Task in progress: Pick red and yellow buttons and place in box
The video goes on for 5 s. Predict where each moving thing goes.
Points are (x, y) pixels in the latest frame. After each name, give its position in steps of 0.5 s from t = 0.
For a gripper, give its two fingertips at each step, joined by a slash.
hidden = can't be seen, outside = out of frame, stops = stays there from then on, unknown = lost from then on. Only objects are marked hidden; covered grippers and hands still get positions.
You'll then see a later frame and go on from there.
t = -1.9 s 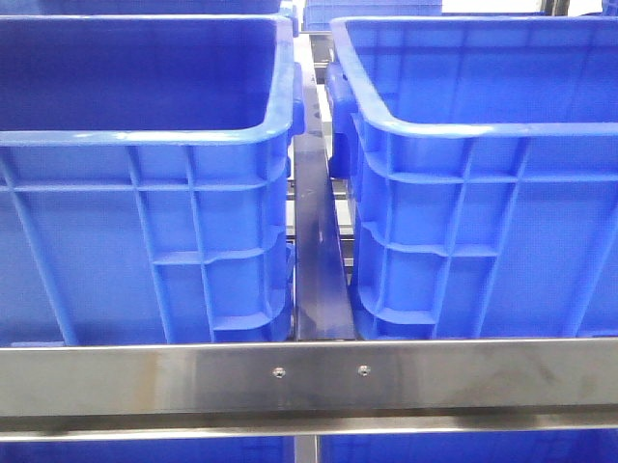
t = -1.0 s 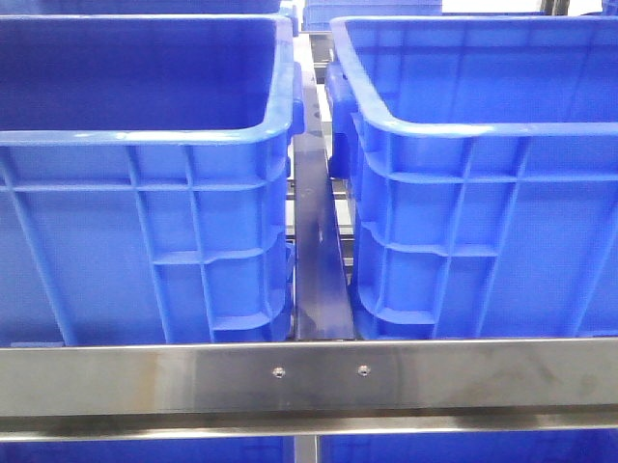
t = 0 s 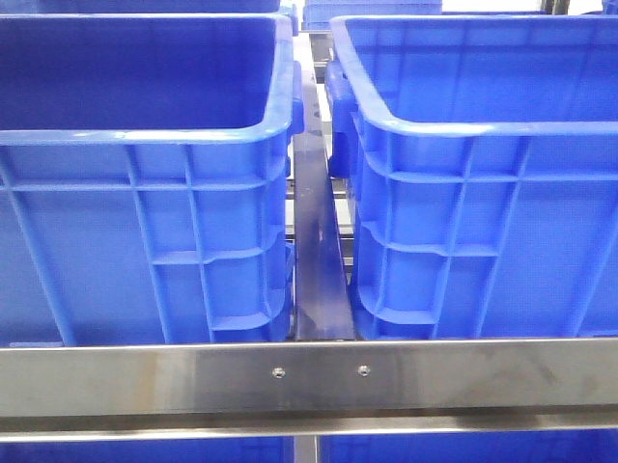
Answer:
red push button: hidden hidden hidden (21, 118) (56, 9) hidden hidden hidden hidden hidden hidden
left gripper: outside (0, 140)/(27, 150) (0, 172)/(21, 178) (0, 123)/(21, 132) outside outside outside outside outside outside outside

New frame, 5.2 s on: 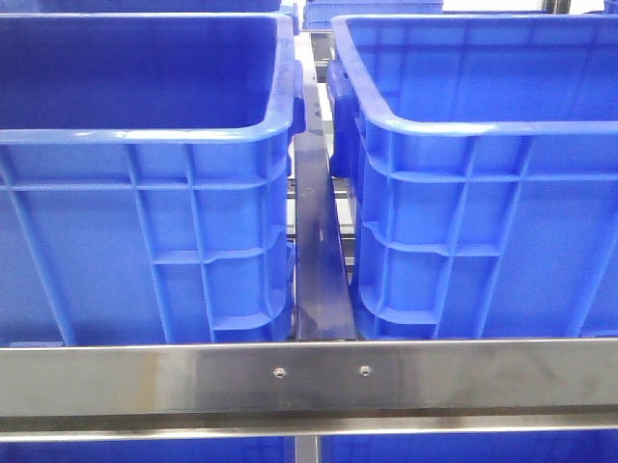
red push button: hidden hidden hidden hidden (474, 15) (505, 80) (487, 126) (487, 133) (487, 144) hidden hidden
right gripper: outside outside outside outside outside (486, 49)/(524, 52) (468, 102)/(504, 104) (466, 110)/(502, 112) (464, 111)/(503, 112) (469, 110)/(507, 112) outside

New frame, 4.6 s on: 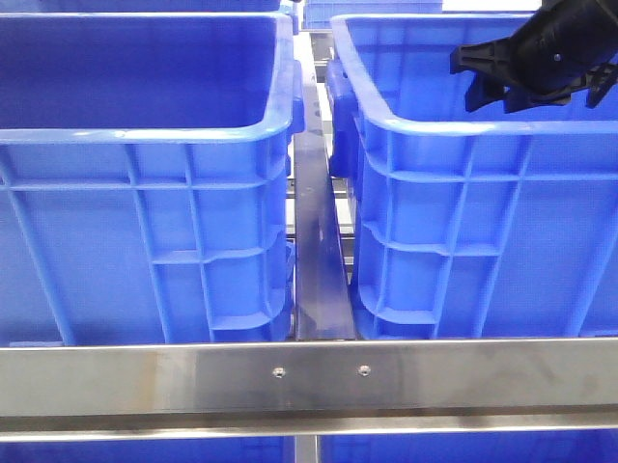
left gripper: outside outside outside outside (82, 51)/(146, 63) (56, 110)/(118, 141) (87, 157)/(134, 179) (97, 168)/(130, 183) (105, 148)/(132, 160) outside outside

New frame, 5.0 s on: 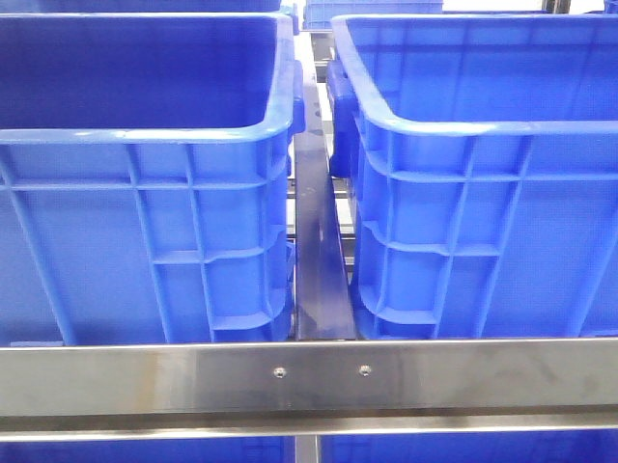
right gripper: outside outside (510, 40)/(548, 47) (488, 32)/(544, 12) outside outside outside (538, 117)/(581, 120) (534, 98)/(586, 104) (558, 53)/(600, 60) (593, 21)/(616, 26)

